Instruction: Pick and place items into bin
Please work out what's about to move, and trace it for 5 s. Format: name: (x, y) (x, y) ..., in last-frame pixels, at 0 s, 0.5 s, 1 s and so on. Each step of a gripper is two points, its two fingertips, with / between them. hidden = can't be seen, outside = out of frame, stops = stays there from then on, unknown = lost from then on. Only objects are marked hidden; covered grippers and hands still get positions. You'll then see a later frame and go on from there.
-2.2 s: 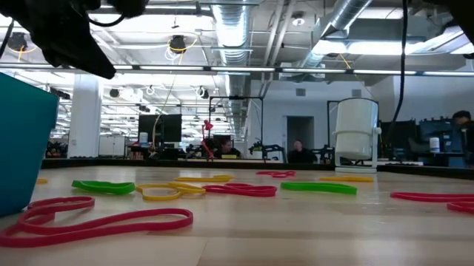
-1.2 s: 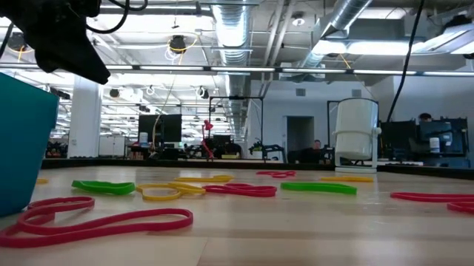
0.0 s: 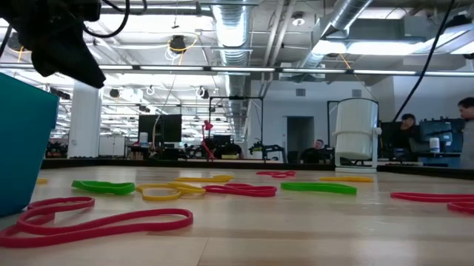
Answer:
yellow rubber band: (31, 181) (31, 181) (39, 179) (50, 176) (60, 173) hidden hidden hidden hidden hidden hidden
robot's left gripper: (103, 85)/(104, 80) (27, 163)/(19, 165) (31, 179)/(23, 184) (15, 191)/(12, 192) (58, 95)/(58, 95) outside outside outside outside outside outside
robot's right gripper: outside (331, 46)/(326, 47) (331, 30)/(325, 35) (342, 6)/(336, 18) (321, 53)/(318, 67) (313, 72)/(312, 85) (310, 64)/(309, 79) (311, 64)/(309, 79) (310, 65)/(309, 79) (312, 80)/(310, 92) (311, 84)/(309, 96)

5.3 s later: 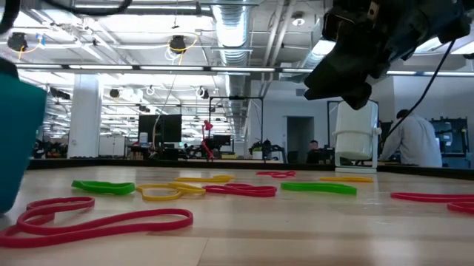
yellow rubber band: (347, 179) (347, 179) (347, 179) (347, 179) (347, 179) (340, 173) (280, 126) (154, 37) hidden hidden hidden
robot's left gripper: outside outside outside outside (38, 8)/outside (39, 8)/outside (48, 4)/outside outside outside stops
robot's right gripper: (306, 87)/(305, 98) (303, 89)/(303, 99) (332, 131)/(333, 138) (353, 159)/(355, 160) (354, 181)/(356, 179) (354, 190)/(355, 189) (275, 113)/(275, 113) outside outside outside outside

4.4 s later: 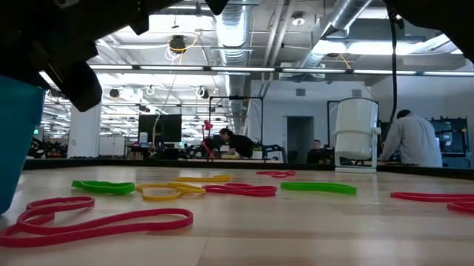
teal plastic bin: (17, 139) (17, 139) (17, 139) (17, 139) (34, 122) (45, 132) (52, 145) stops
yellow rubber band: (170, 191) (170, 191) (170, 191) (170, 191) (171, 191) (165, 175) (159, 159) hidden hidden hidden hidden
red rubber band: (90, 222) (90, 222) (90, 222) (90, 222) (90, 222) (95, 221) (100, 219) stops
robot's left gripper: outside outside (106, 2)/outside (165, 79)/(159, 70) (179, 176)/(168, 181) (177, 187)/(174, 188) (133, 97)/(133, 97) outside outside outside outside
robot's right gripper: outside outside outside outside outside outside outside outside outside outside (251, 10)/(247, 17)

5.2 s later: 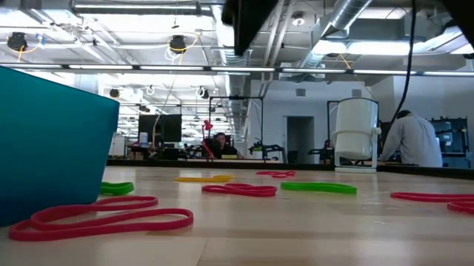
yellow rubber band: (205, 179) (205, 179) (205, 179) (205, 179) (205, 179) (205, 179) (205, 179) (199, 173) (165, 133) (77, 62) (24, 18)
robot's right gripper: (242, 53)/(239, 58) (224, 42)/(221, 49) (280, 117)/(277, 124) (252, 60)/(249, 66) (252, 117)/(253, 121) (234, 160)/(233, 159) (229, 182)/(228, 180) (228, 184)/(227, 184) (162, 99)/(162, 99) outside outside

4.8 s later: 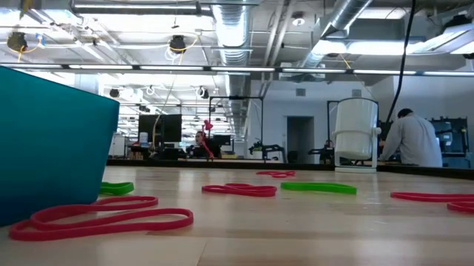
yellow rubber band: (24, 18) hidden (31, 49) hidden hidden hidden hidden hidden hidden hidden hidden
green rubber band: (104, 187) (104, 187) (104, 187) (104, 187) (104, 187) (104, 187) (104, 187) (104, 187) (101, 187) (102, 188) (86, 56)
robot's left gripper: outside outside outside outside outside (101, 45)/(101, 44) (157, 65)/(153, 60) (134, 141)/(121, 138) (122, 179)/(105, 178) (119, 189)/(113, 189) (121, 69)/(121, 69)
robot's right gripper: outside outside outside outside outside outside (296, 12)/(294, 16) (296, 68)/(294, 71) (289, 57)/(287, 61) (288, 52)/(287, 57) (293, 55)/(291, 60)

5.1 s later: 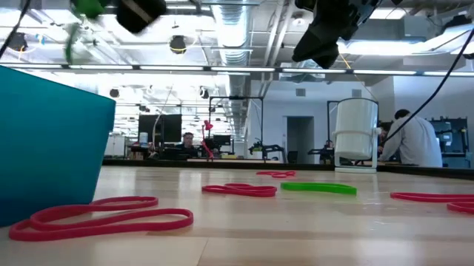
green rubber band: (318, 188) (318, 188) (318, 188) (318, 188) (318, 188) (306, 175) (286, 153) (265, 131) (150, 26) (13, 52) hidden
robot's left gripper: (101, 28)/(101, 28) outside outside outside (45, 82)/(30, 80) (114, 21)/(112, 19) (115, 22)/(114, 22) (118, 20)/(117, 20) (122, 12)/(123, 11) (120, 13)/(122, 13) (118, 18)/(120, 17)
robot's right gripper: (294, 56)/(293, 61) (290, 55)/(289, 60) (289, 59)/(287, 62) (286, 71)/(284, 75) (307, 145)/(302, 151) (319, 171)/(315, 173) (310, 202)/(306, 200) (298, 184)/(298, 184) (138, 6)/(138, 6) outside outside

